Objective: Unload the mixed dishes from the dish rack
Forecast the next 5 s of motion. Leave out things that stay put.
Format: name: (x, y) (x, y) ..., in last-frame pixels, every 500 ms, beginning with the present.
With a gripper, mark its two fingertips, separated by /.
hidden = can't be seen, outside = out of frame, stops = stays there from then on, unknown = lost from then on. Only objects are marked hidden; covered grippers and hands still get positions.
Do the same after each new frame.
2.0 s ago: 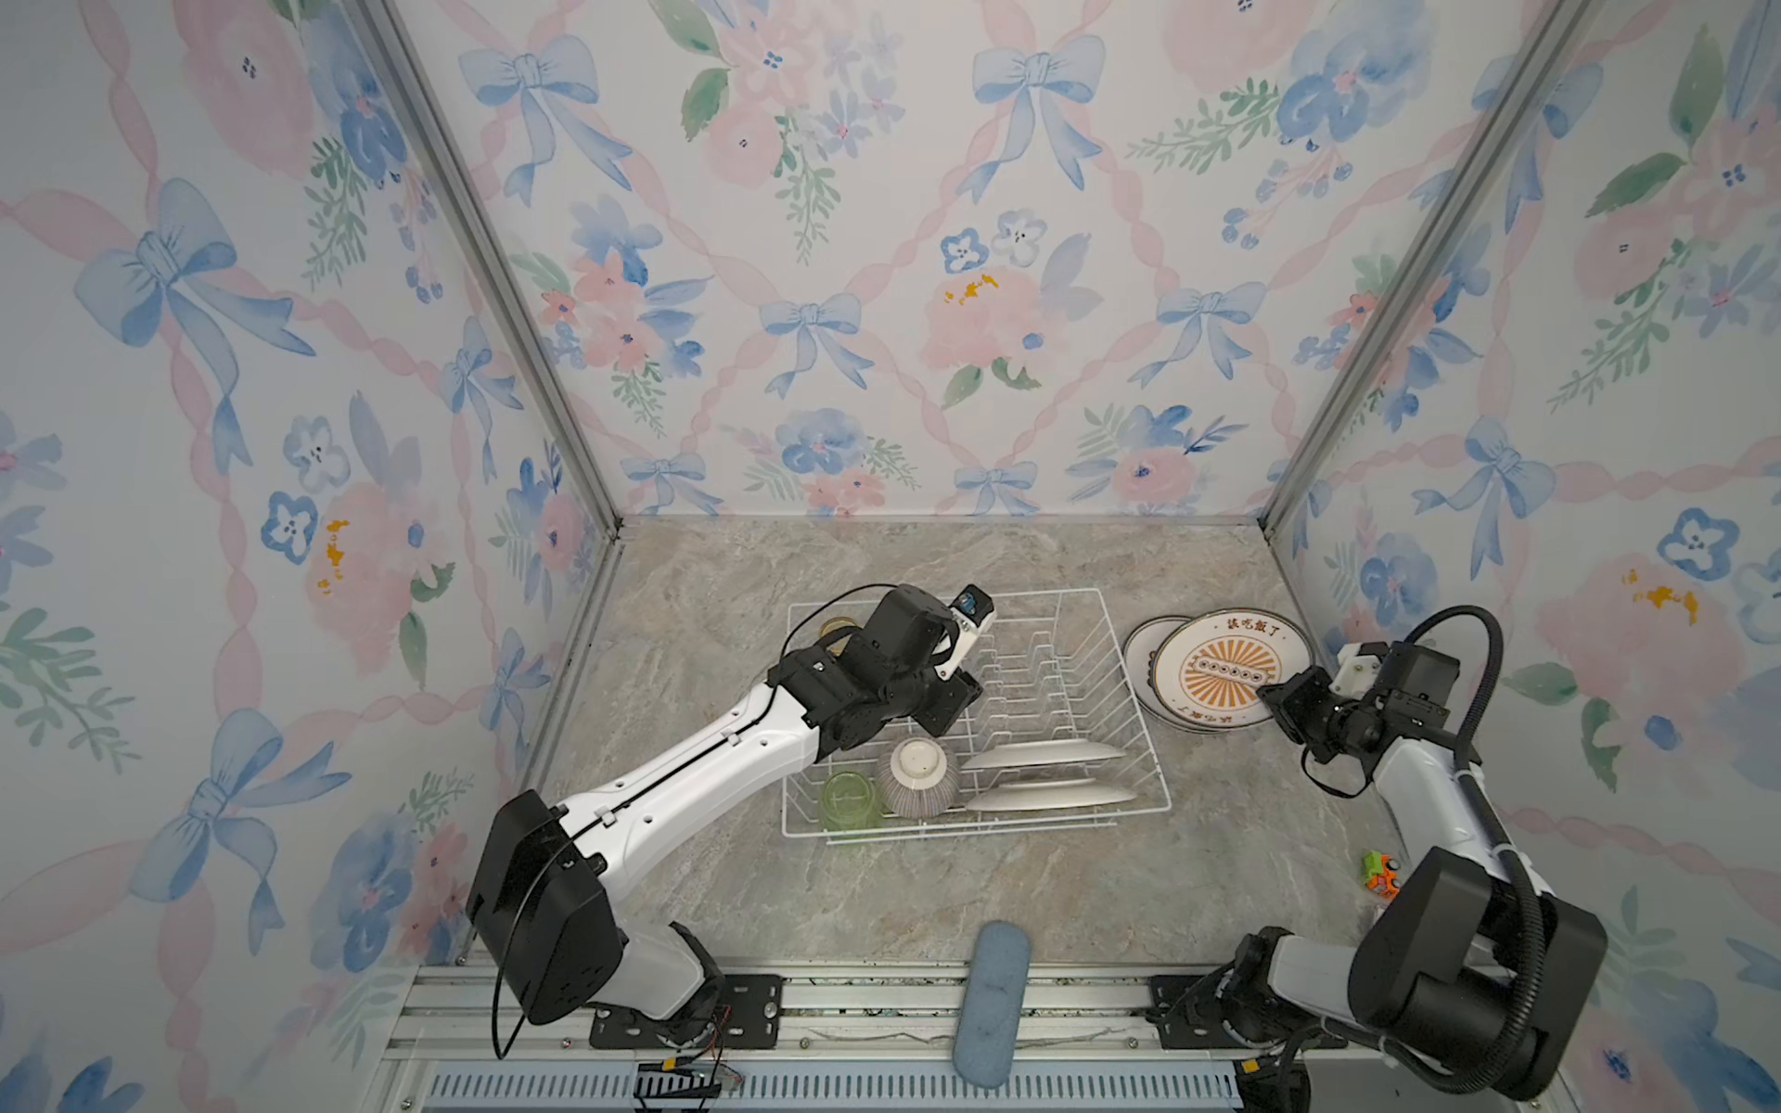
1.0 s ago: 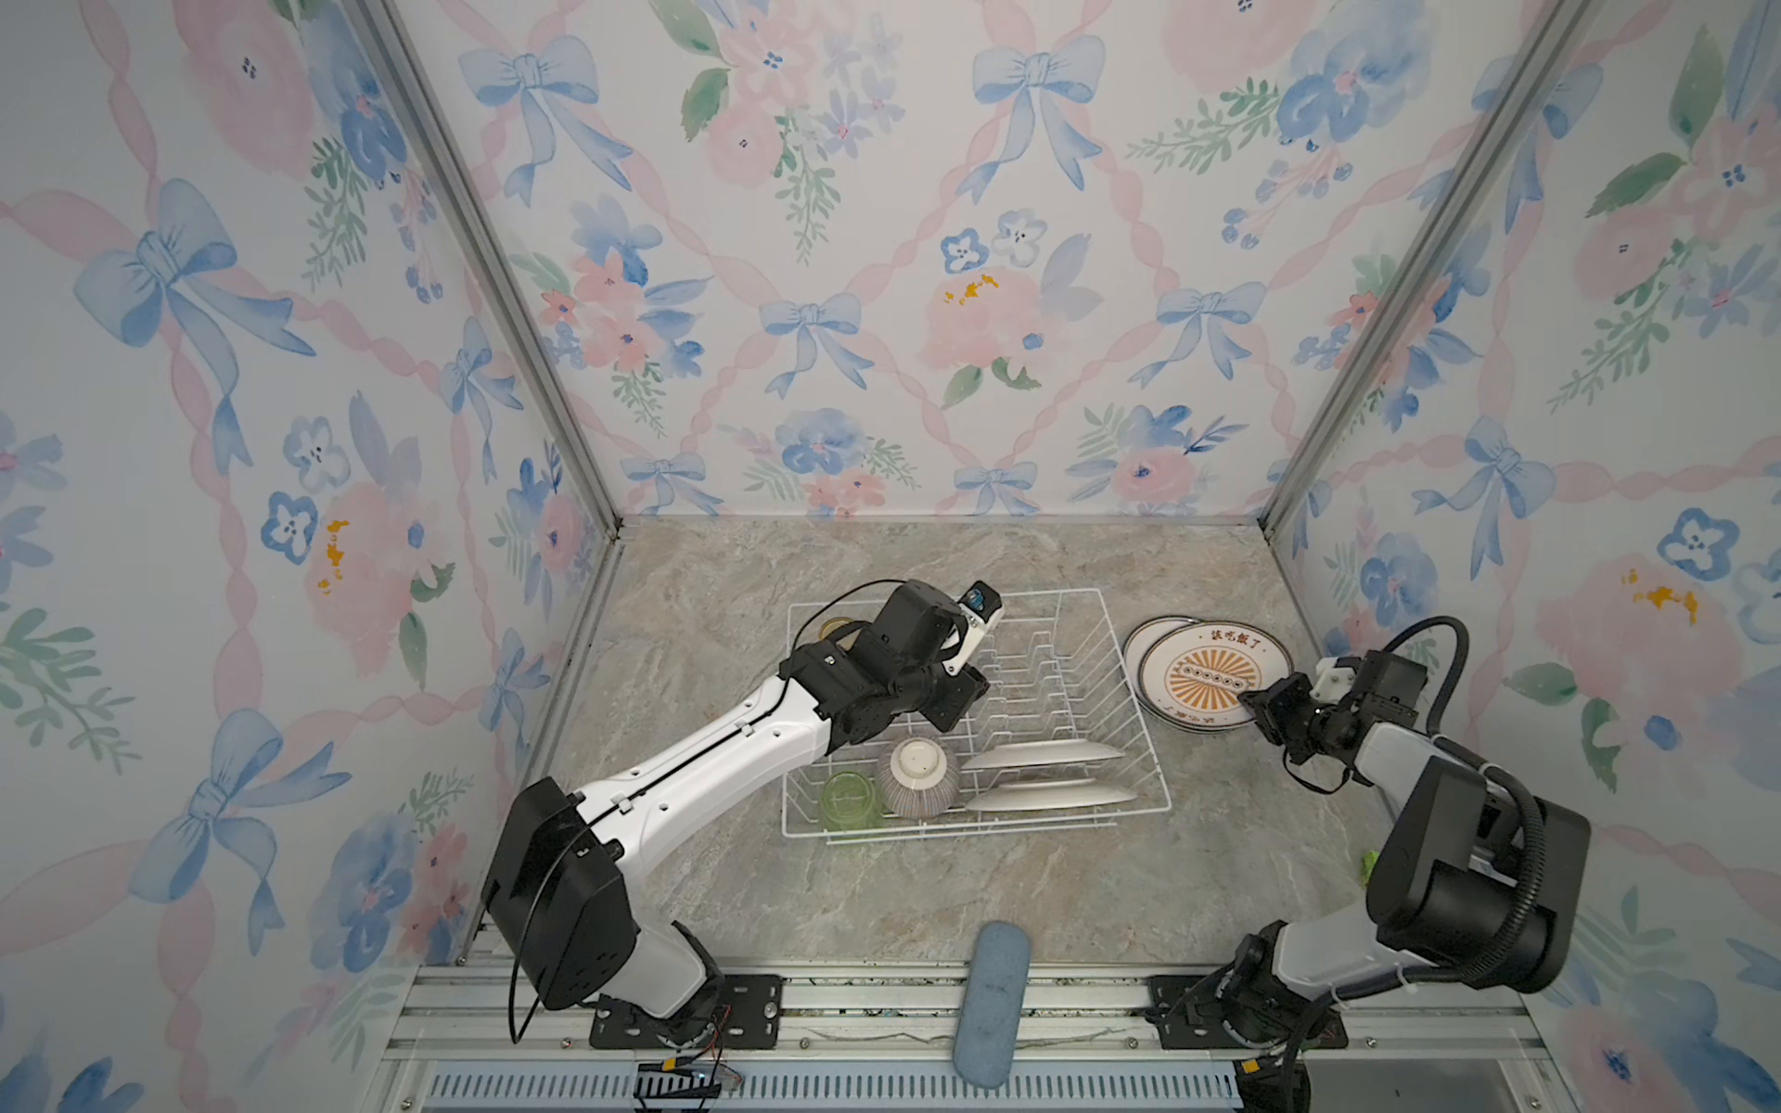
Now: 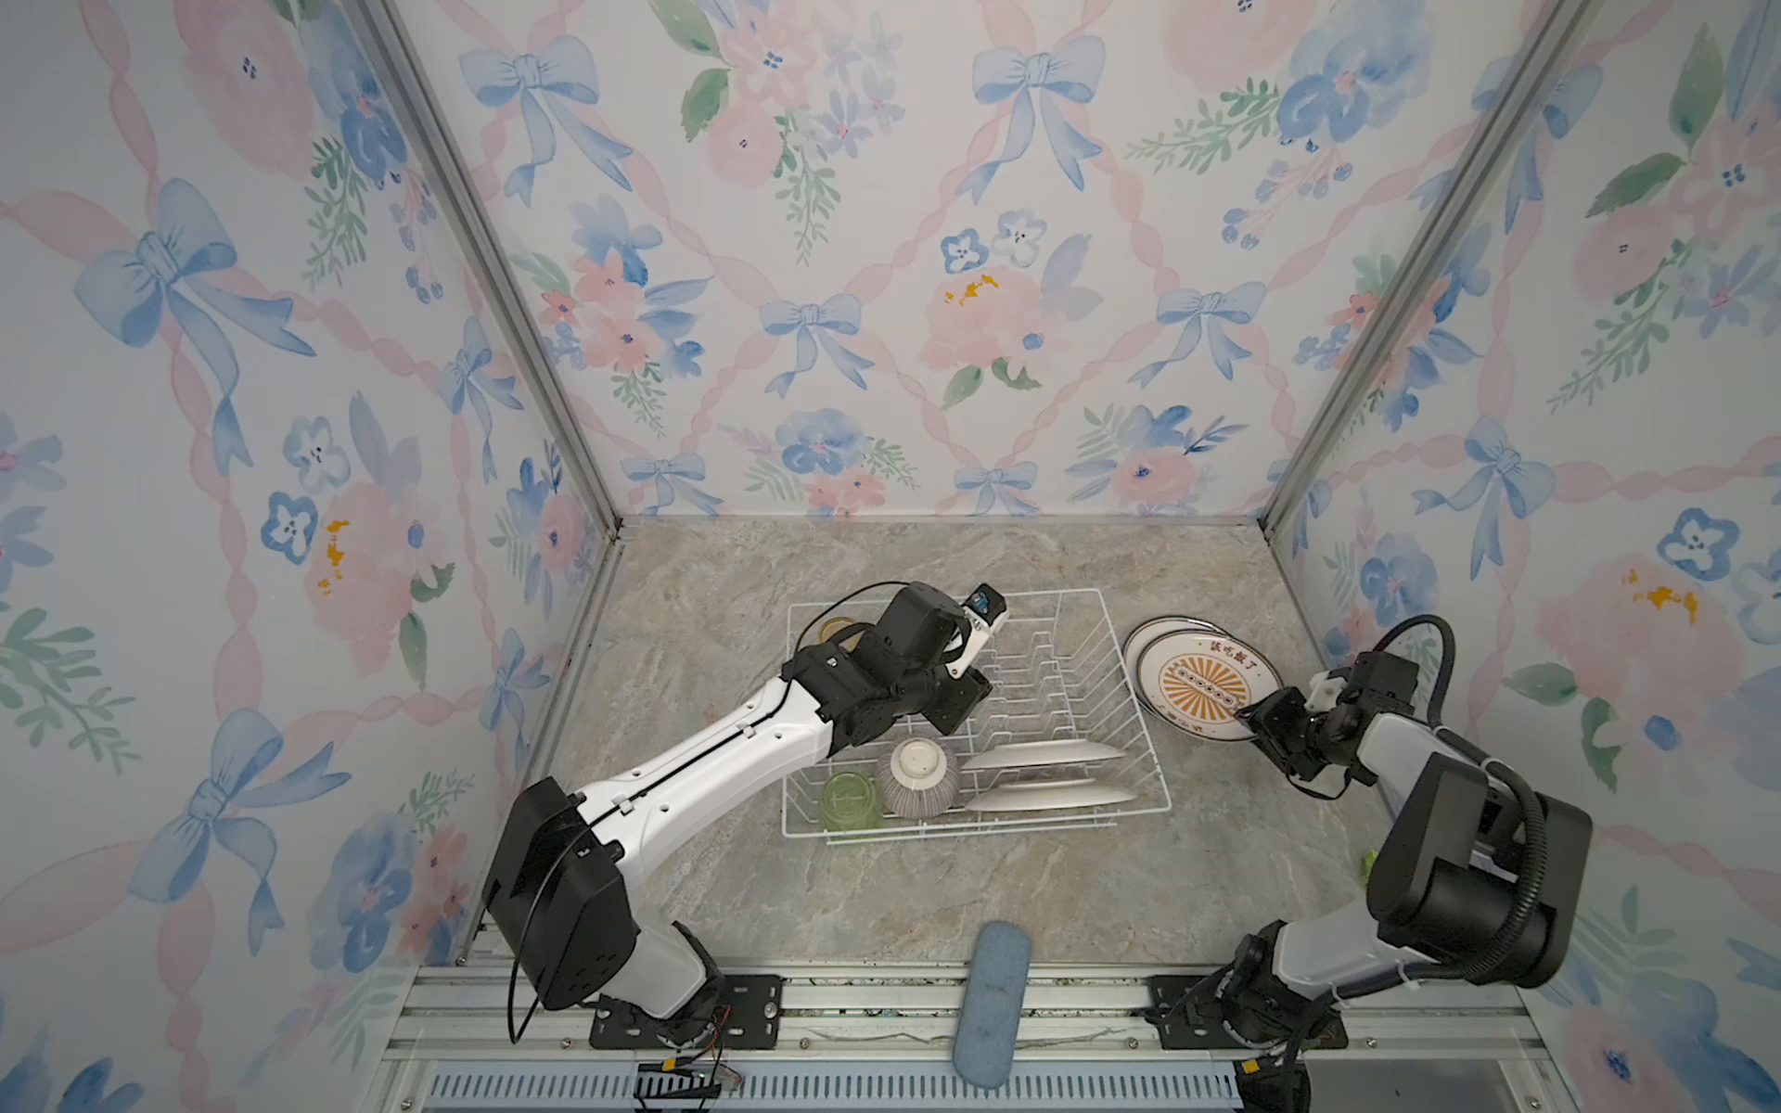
robot's left gripper: (960, 666)/(986, 689) (956, 677)/(981, 699) (946, 686)/(971, 710) (943, 690)/(968, 714) (980, 687)/(1002, 713) (1025, 703)/(1046, 737) (1036, 719)/(1052, 753) (1045, 729)/(1059, 763) (1048, 743)/(1060, 773) (1048, 733)/(1057, 759) (1043, 719)/(1048, 737)
robot's right gripper: (1235, 715)/(1252, 738) (1227, 697)/(1257, 728) (1208, 697)/(1247, 728) (1199, 701)/(1241, 730) (1231, 666)/(1275, 695) (1194, 658)/(1242, 679) (1195, 660)/(1244, 680) (1195, 664)/(1244, 684) stops

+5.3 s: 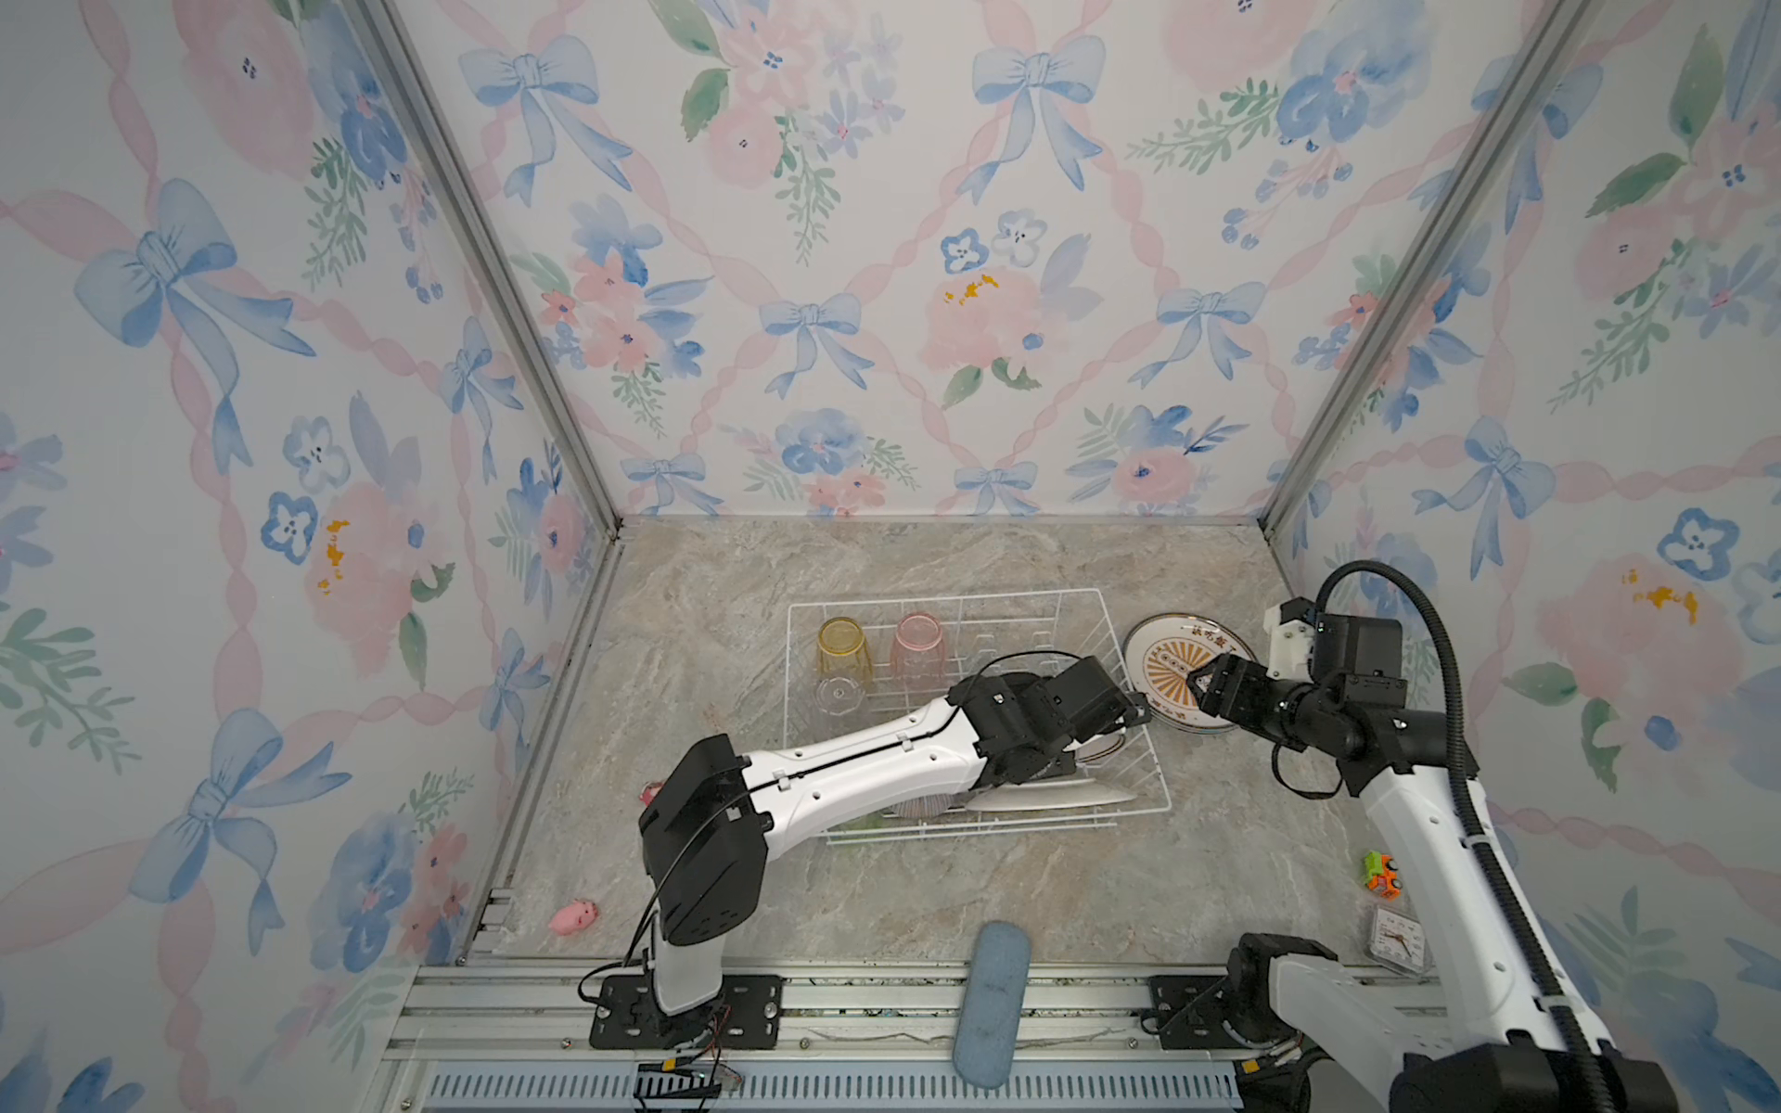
plate with red characters: (1046, 748) (1046, 748) (1046, 744) (1046, 737) (1046, 718) (1044, 666) (1057, 634) (1083, 635) (1096, 641) (1101, 640) (1116, 633)
robot's left gripper: (1040, 709)/(1044, 725) (1038, 712)/(1040, 719) (1037, 712)/(1037, 714) (1035, 708)/(1035, 711) (1034, 673)/(1035, 676) (1016, 633)/(1017, 635) (1014, 604)/(1015, 606) (1037, 601)/(1038, 602) (1053, 607)/(1054, 608) (1052, 602)/(1053, 604) (1031, 586)/(1055, 614)
robot's right gripper: (1188, 679)/(1237, 700) (1188, 681)/(1236, 702) (1190, 683)/(1239, 703) (1191, 683)/(1240, 704) (1191, 683)/(1239, 704) (1173, 670)/(1214, 686) (1135, 668)/(1156, 672) (1132, 656)/(1143, 654) stops

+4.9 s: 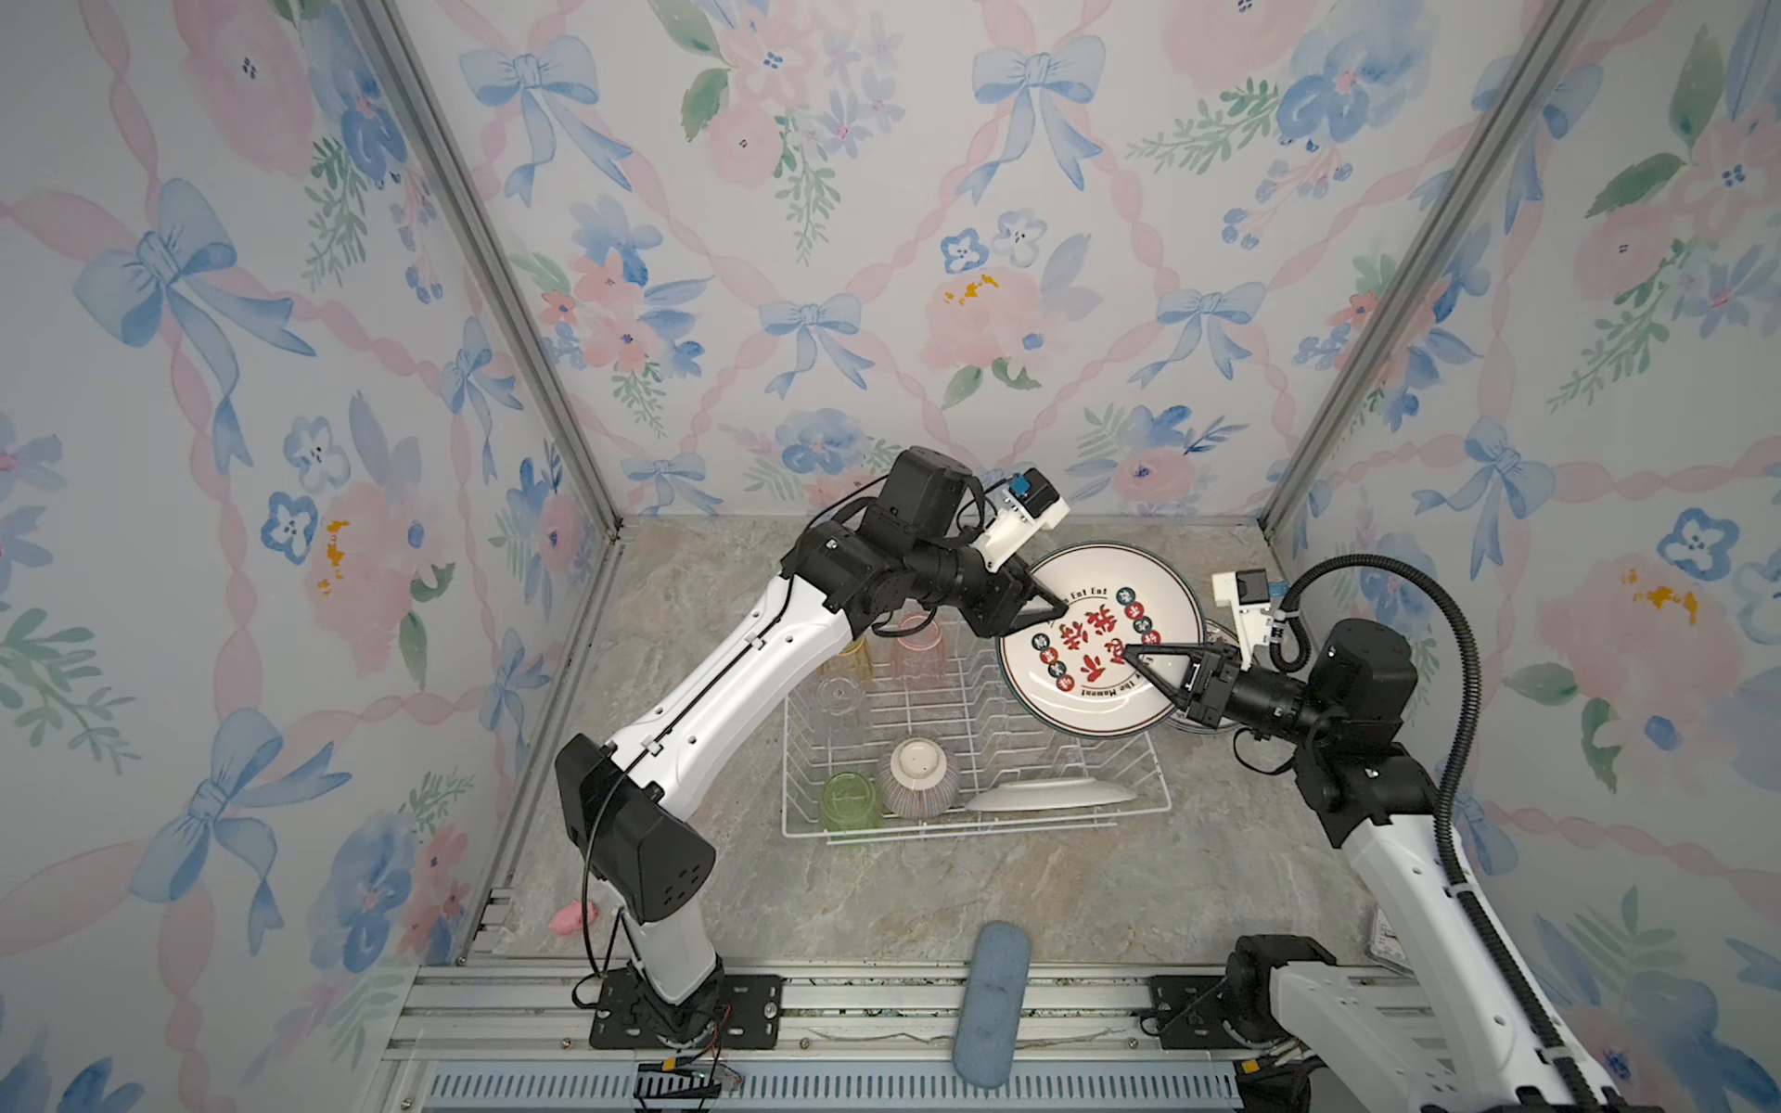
plate with red characters: (1102, 637) (1155, 623) (1247, 635) (1247, 659) (1238, 665) (1230, 670) (1224, 676) (1222, 681) (1207, 674) (1191, 665) (1191, 665)
robot's left gripper: (1041, 585)/(1061, 608) (999, 613)/(1026, 646) (983, 657)/(1008, 690) (971, 661)/(997, 692) (975, 670)/(999, 700) (977, 671)/(1000, 701) (978, 671)/(1001, 700) (976, 676)/(999, 704) (972, 683)/(994, 711) (965, 687)/(987, 715) (997, 711)/(1017, 747)
robot's right gripper: (1126, 651)/(1128, 649) (1180, 640)/(1183, 641) (1270, 657)/(1274, 662) (1264, 679)/(1268, 684) (1256, 683)/(1259, 689) (1243, 693)/(1246, 698) (1238, 694)/(1243, 704) (1236, 707)/(1251, 728) (1225, 703)/(1244, 726) (1211, 692)/(1240, 719) (1224, 672)/(1257, 699)

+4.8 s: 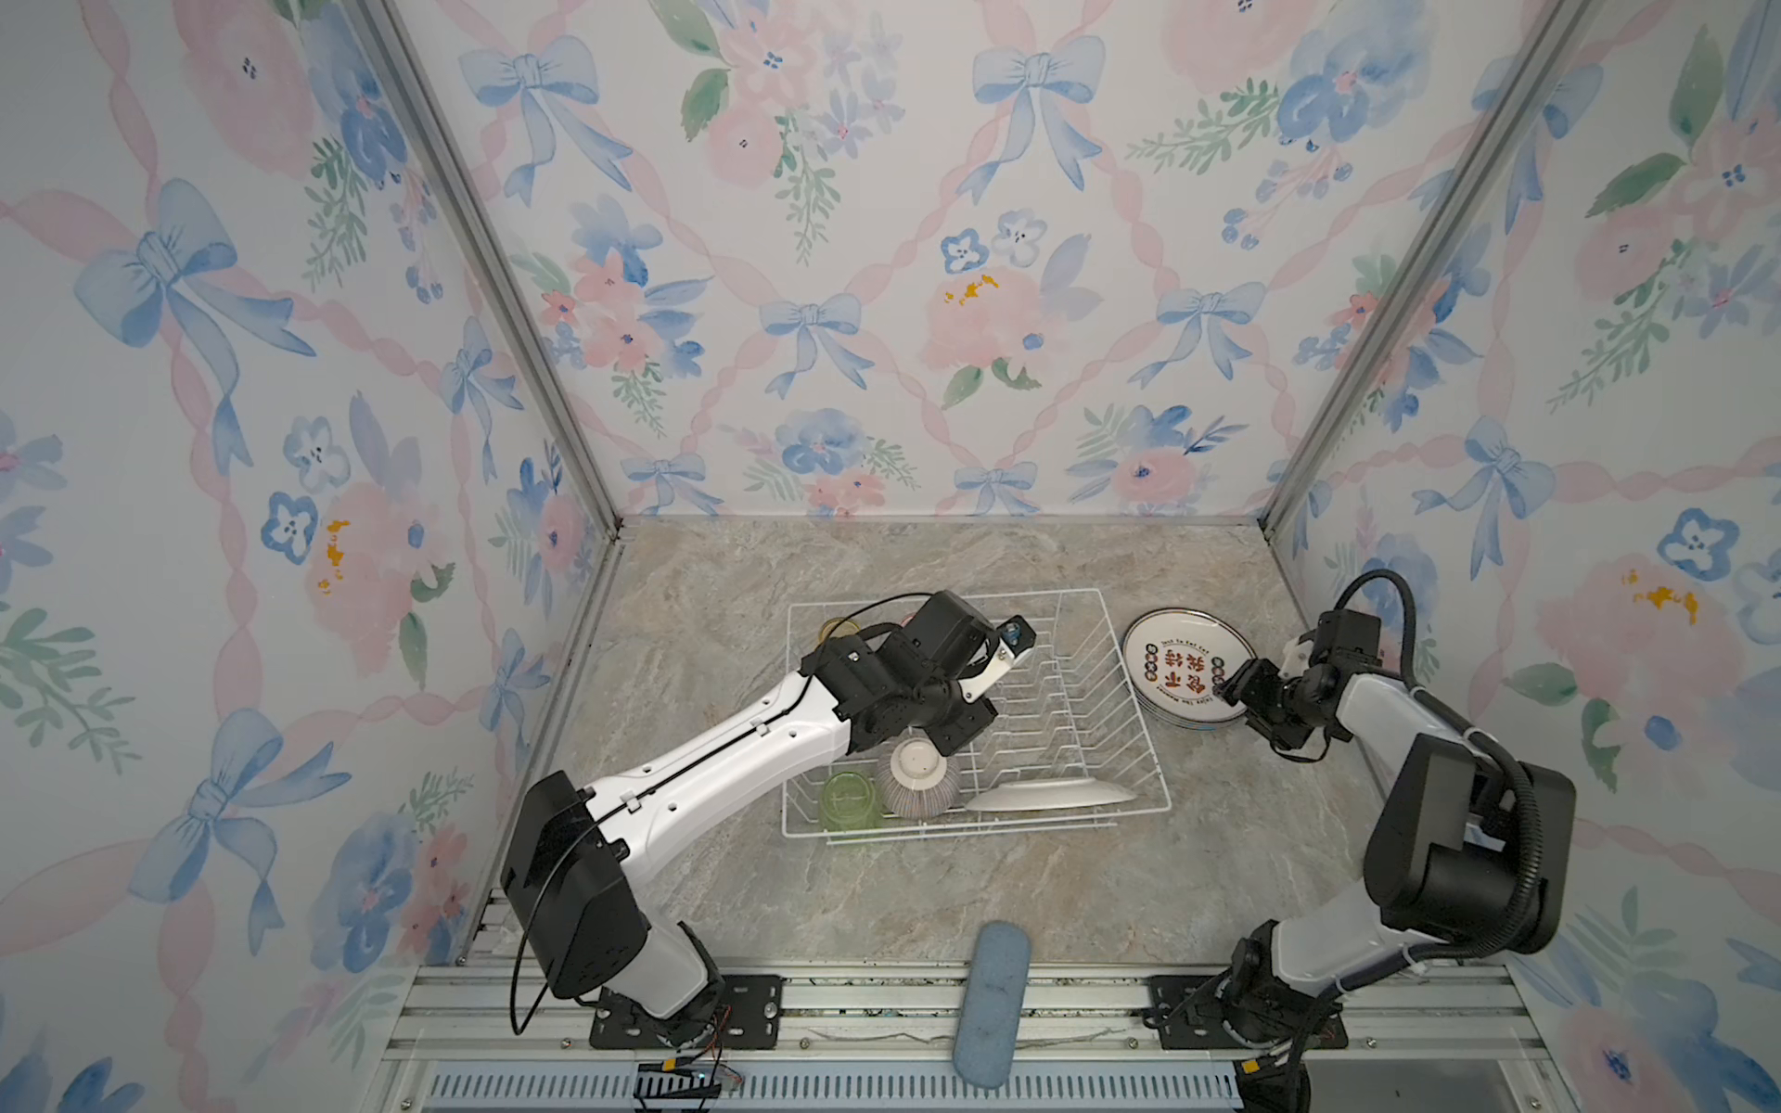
white plate with dark green rim: (1049, 796) (1049, 796) hidden hidden hidden hidden hidden hidden hidden hidden (1041, 737)
robot's left gripper: (965, 690)/(988, 720) (1041, 766)/(1056, 807) (1050, 779)/(1061, 817) (1054, 783)/(1059, 811) (1048, 761)/(1052, 777) (1042, 748)/(1045, 763) (1042, 752)/(1043, 755) (1040, 750)/(1040, 752) (1033, 743)/(1034, 745) (1028, 722)/(1028, 724) (1027, 710)/(1028, 712)

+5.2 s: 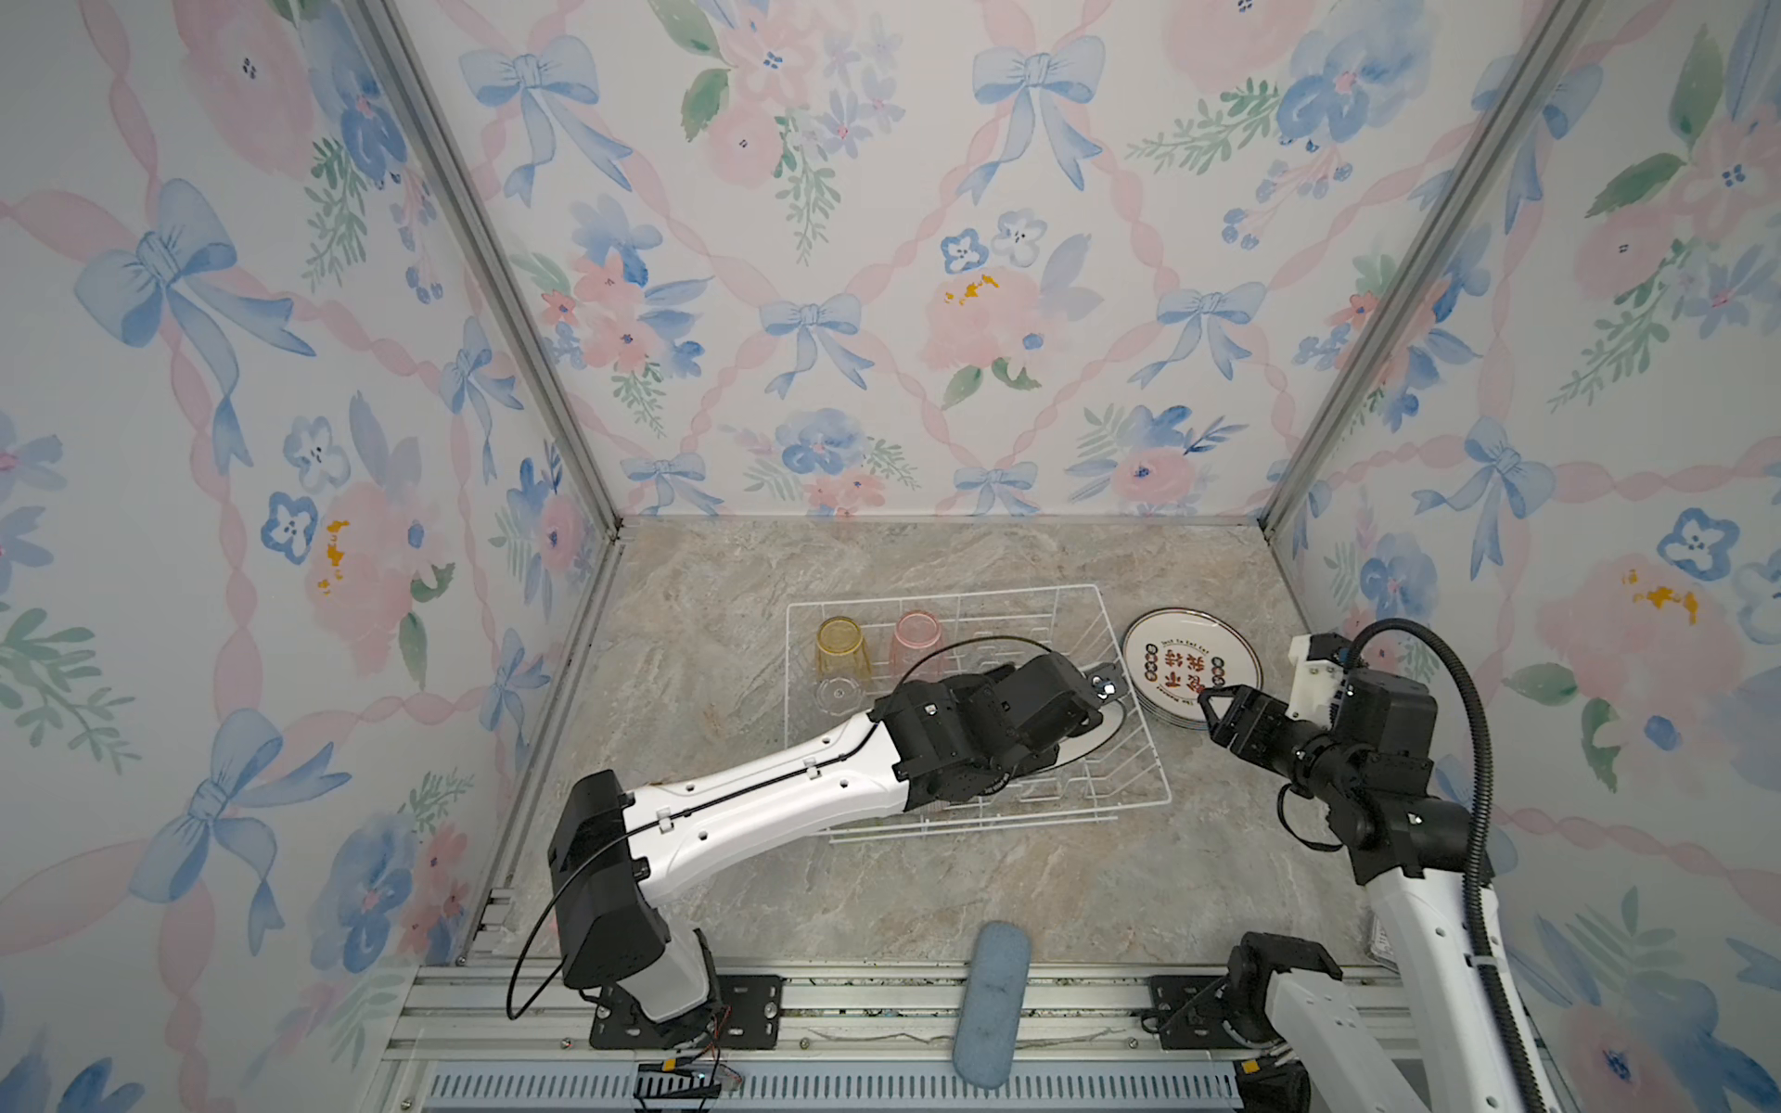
white plate with dark green rim: (1041, 737) (1031, 692) (1038, 678) (1047, 672) (1060, 668) (1061, 694) (1058, 726) (1109, 693) (1160, 659) (1189, 663) (1218, 666)
robot's left gripper: (1021, 698)/(1022, 700) (997, 658)/(998, 660) (981, 633)/(982, 634) (988, 629)/(989, 631) (998, 626)/(999, 627) (1001, 622)/(1003, 623) (992, 618)/(1003, 630) (978, 614)/(993, 627) (920, 654)/(939, 667) (899, 676)/(919, 689) (902, 681)/(920, 693)
robot's right gripper: (1202, 694)/(1246, 714) (1169, 690)/(1201, 701) (1140, 699)/(1153, 690) (1124, 698)/(1134, 687) (1108, 700)/(1113, 690) (1106, 695)/(1108, 690) (1108, 687)/(1108, 687) (1127, 677)/(1129, 677) (1218, 658)/(1220, 660) (1278, 670)/(1279, 672) (1286, 681)/(1287, 683)

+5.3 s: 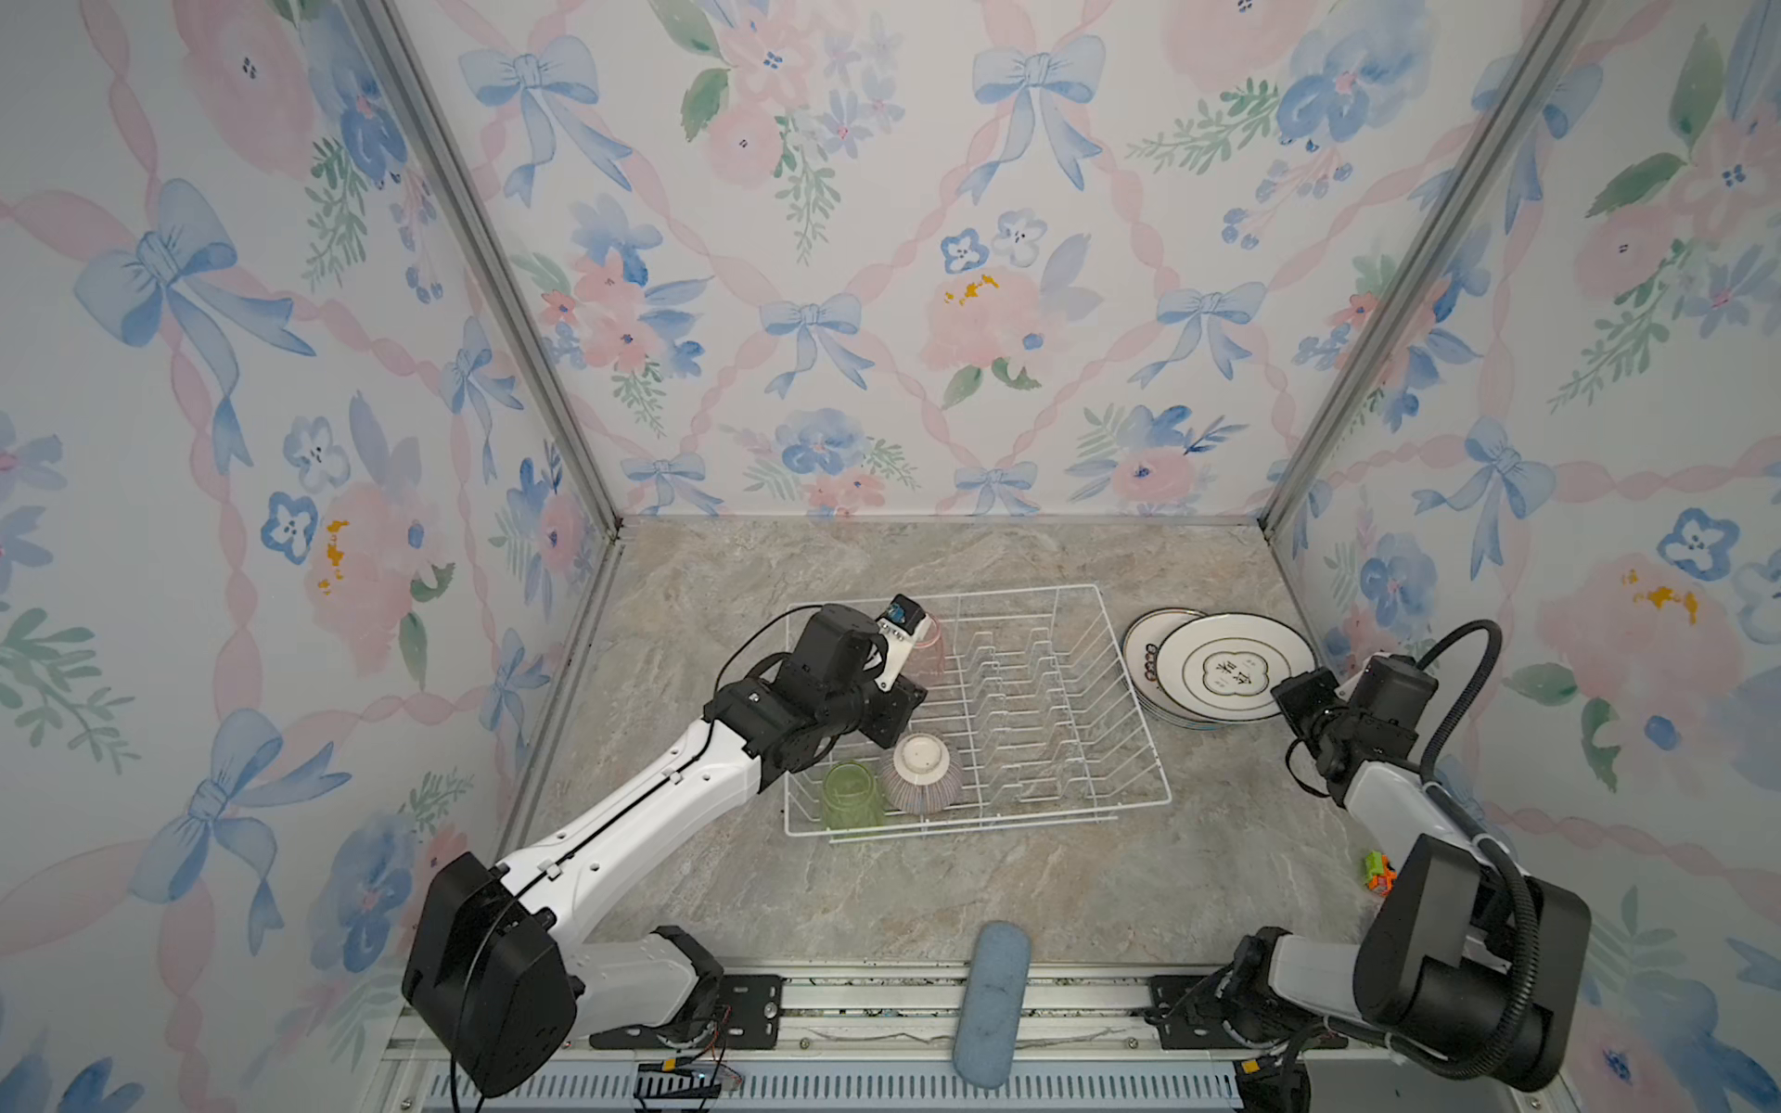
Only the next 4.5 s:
white plate with dark green rim: (1235, 668) (1230, 670) (1225, 673) (1217, 673) (1210, 673) (1202, 671) stops
robot's left gripper: (904, 683)/(921, 694) (905, 683)/(921, 694) (906, 684)/(922, 694) (906, 684)/(922, 695) (907, 685)/(923, 696) (906, 686)/(923, 698) (903, 686)/(924, 700) (894, 694)/(914, 708) (813, 684)/(832, 690) (757, 713)/(773, 713)
robot's right gripper: (1287, 682)/(1289, 685) (1277, 684)/(1279, 687) (1273, 686)/(1275, 689) (1266, 686)/(1273, 695) (1261, 695)/(1270, 706) (1257, 692)/(1270, 706) (1249, 686)/(1274, 713) (1249, 647)/(1287, 675) (1189, 674)/(1233, 683) (1158, 707)/(1190, 713)

